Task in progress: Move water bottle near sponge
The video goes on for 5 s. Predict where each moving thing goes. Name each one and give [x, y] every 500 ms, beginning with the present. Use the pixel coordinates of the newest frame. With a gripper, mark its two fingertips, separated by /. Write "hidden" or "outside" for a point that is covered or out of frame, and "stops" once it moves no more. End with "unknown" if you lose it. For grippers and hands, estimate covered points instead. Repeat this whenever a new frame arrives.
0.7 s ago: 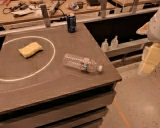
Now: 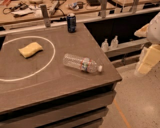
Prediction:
clear plastic water bottle: [82, 64] [82, 64] [82, 64] [82, 64] [82, 64] [82, 64] [82, 64] [82, 64] [81, 61] [79, 56] [73, 50]
robot gripper: [138, 74]/[135, 34] [124, 73]/[126, 35] [107, 72]/[113, 38] [93, 73]/[104, 41] [92, 74]/[102, 42] [88, 77]/[99, 46] [87, 78]/[97, 49] [86, 76]/[93, 54] [84, 70]/[89, 56] [82, 64]/[87, 52] [76, 58]/[81, 47]

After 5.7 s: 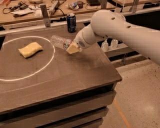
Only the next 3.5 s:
clear plastic water bottle: [66, 44] [62, 44] [58, 44] [55, 44] stops
robot gripper: [67, 51]/[72, 41] [63, 51]/[68, 41] [60, 50]/[64, 41] [57, 51]/[61, 42] [55, 52]/[60, 42] [56, 54]/[64, 39] [58, 56]/[67, 35] [63, 56]/[74, 30]

